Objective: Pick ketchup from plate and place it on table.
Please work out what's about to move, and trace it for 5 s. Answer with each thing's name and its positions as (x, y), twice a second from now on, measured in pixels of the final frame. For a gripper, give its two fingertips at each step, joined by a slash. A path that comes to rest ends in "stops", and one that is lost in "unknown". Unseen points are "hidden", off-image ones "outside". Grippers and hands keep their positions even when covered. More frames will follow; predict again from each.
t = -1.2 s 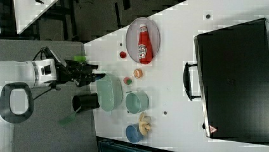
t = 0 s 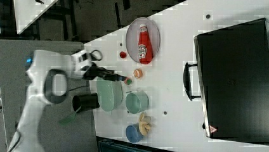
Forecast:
red ketchup bottle: (145, 46) (145, 46) (145, 46) (145, 46) (146, 45) (145, 44) (137, 43) (129, 43) (125, 47) (127, 62) (137, 70)
black robot gripper: (119, 76)/(127, 79) (129, 68)/(136, 69) (136, 60)/(144, 62) (142, 54)/(150, 55) (142, 51)/(151, 52) (141, 48)/(151, 50) (133, 49)/(142, 50) (125, 49)/(134, 51) (121, 54)/(129, 56) (123, 70)/(132, 72) (131, 78)/(140, 79)

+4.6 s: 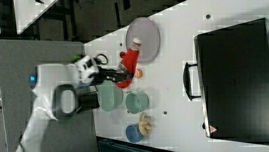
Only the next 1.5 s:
red ketchup bottle: (128, 65) (140, 71) (152, 77) (163, 83)
black robot gripper: (124, 75)/(132, 76) (134, 79)/(143, 81) (145, 84)/(153, 85) (154, 88)/(162, 89)

